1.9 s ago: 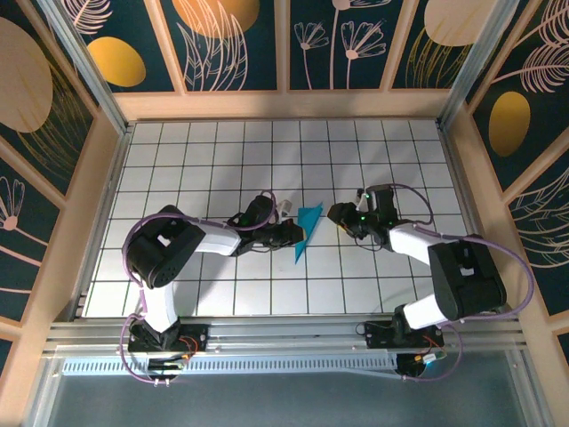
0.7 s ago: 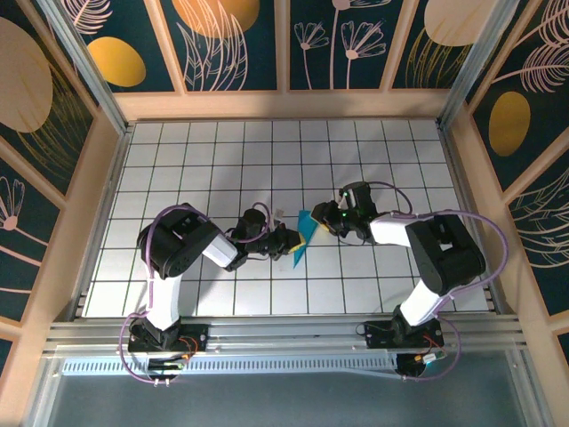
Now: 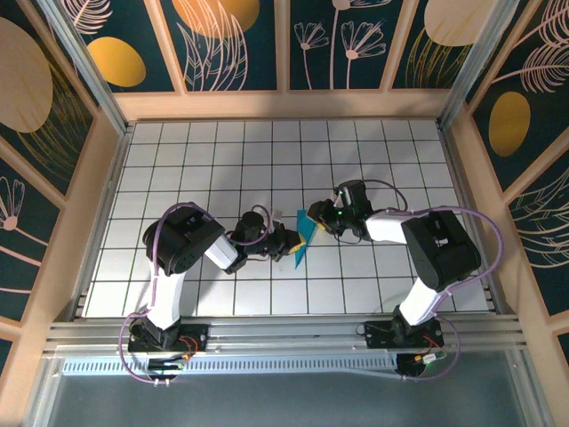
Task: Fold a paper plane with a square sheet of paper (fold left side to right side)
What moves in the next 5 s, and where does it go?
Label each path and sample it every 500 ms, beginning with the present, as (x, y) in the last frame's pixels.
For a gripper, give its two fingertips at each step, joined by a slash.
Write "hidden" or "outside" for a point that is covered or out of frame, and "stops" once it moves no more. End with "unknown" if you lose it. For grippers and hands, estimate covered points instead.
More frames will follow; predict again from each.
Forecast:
robot's left gripper: (304, 242)/(304, 242) (304, 243)/(304, 243) (305, 242)/(305, 242) (299, 243)/(302, 238) (293, 237)/(298, 230) stops

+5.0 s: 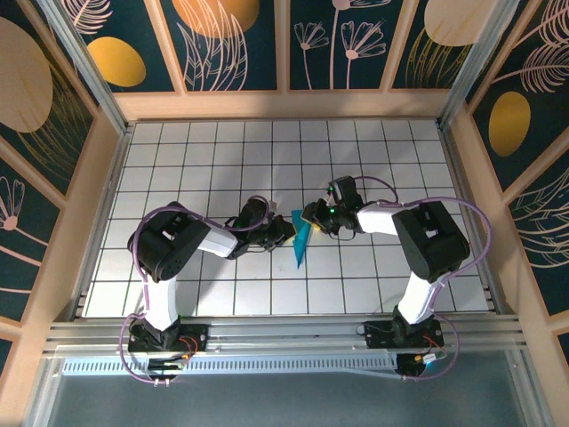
robot's left gripper: (296, 234)/(296, 234) (296, 234)/(296, 234) (296, 235)/(296, 235) (296, 235)/(296, 235) (296, 235)/(296, 235) (296, 235)/(296, 235) (296, 235)/(296, 235) (295, 235)/(297, 233) (284, 226)/(288, 223) (307, 236)/(307, 236) (306, 245)/(306, 245)

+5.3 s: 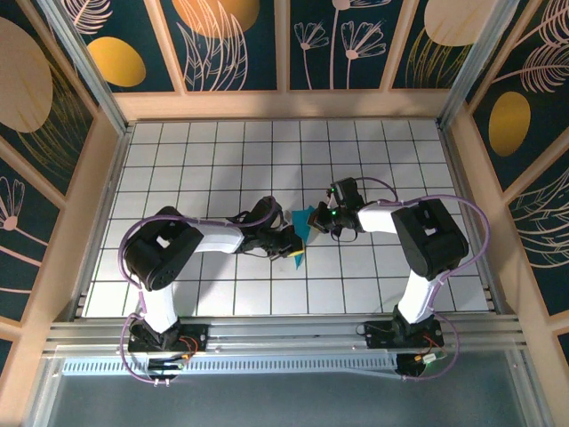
robot's right gripper: (309, 225)/(309, 225) (309, 225)/(309, 225) (309, 225)/(309, 225) (309, 225)/(309, 225) (308, 224)/(308, 224) (309, 217)/(309, 217) (317, 201)/(317, 201) (317, 201)/(317, 202) (301, 230)/(301, 230) stops

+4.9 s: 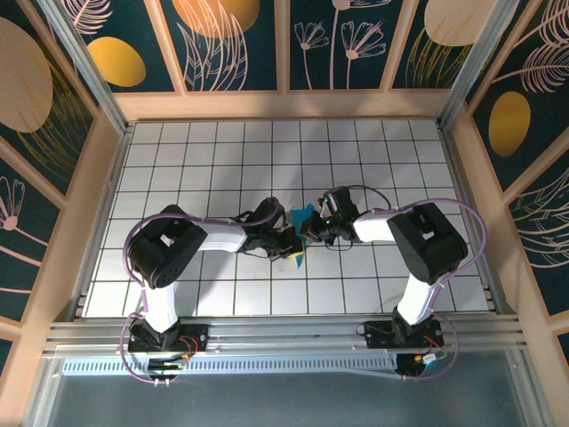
robot's left gripper: (301, 252)/(302, 252) (305, 246)/(305, 246) (306, 258)/(306, 258) (302, 265)/(302, 265) (301, 265)/(301, 265) (301, 267)/(301, 267) (294, 273)/(294, 273) (299, 252)/(299, 252) (304, 254)/(304, 254) (303, 257)/(303, 257) (301, 262)/(301, 262)

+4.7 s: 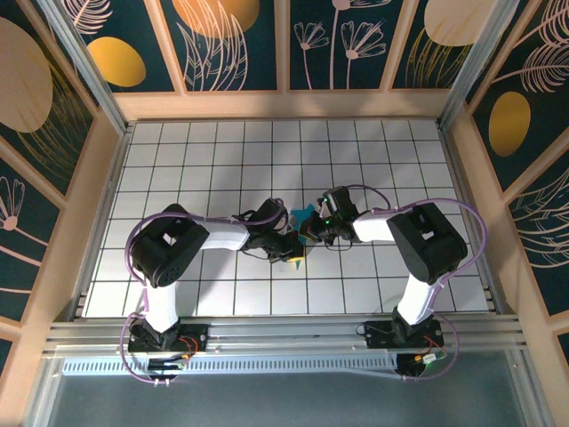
robot's left gripper: (303, 258)/(303, 258) (301, 263)/(301, 263) (299, 267)/(299, 267) (293, 277)/(293, 277) (290, 257)/(290, 257) (300, 260)/(300, 260) stops
robot's right gripper: (300, 234)/(301, 234) (300, 234)/(300, 235) (300, 235)/(300, 235) (299, 235)/(300, 235) (299, 235)/(299, 235) (299, 234)/(299, 235) (301, 226)/(301, 227) (296, 240)/(296, 240) (298, 236)/(298, 236) (303, 224)/(303, 224) (305, 217)/(305, 217)

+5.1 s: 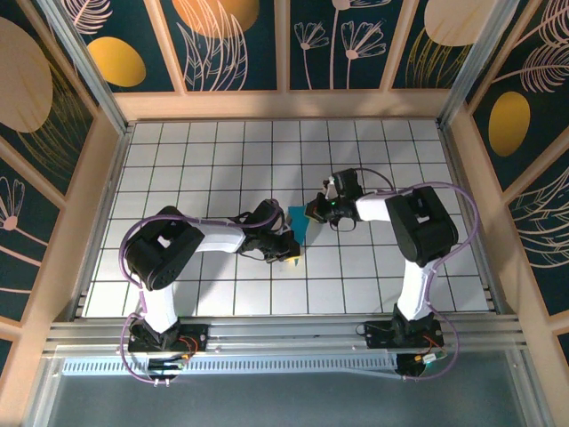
blue paper plane: (299, 227) (299, 227) (298, 227) (298, 227) (297, 227) (299, 223) (303, 212) (307, 201) (308, 195) (306, 198) (303, 201)
robot's left gripper: (299, 257)/(299, 257) (299, 257)/(299, 257) (299, 247)/(302, 246) (258, 195)/(272, 191) (223, 200)/(243, 193) (222, 201)/(242, 194) (215, 195)/(238, 185) (257, 188)/(265, 181) (288, 195)/(293, 190) (291, 196)/(296, 192) (292, 196)/(293, 196)
robot's right gripper: (306, 214)/(306, 214) (312, 200)/(312, 200) (324, 183)/(325, 184) (309, 199)/(322, 203) (286, 219)/(303, 219) (297, 224)/(304, 224) (303, 212)/(304, 212) (326, 195)/(326, 195) (316, 192)/(316, 192) (315, 195)/(315, 195) (312, 199)/(312, 199)

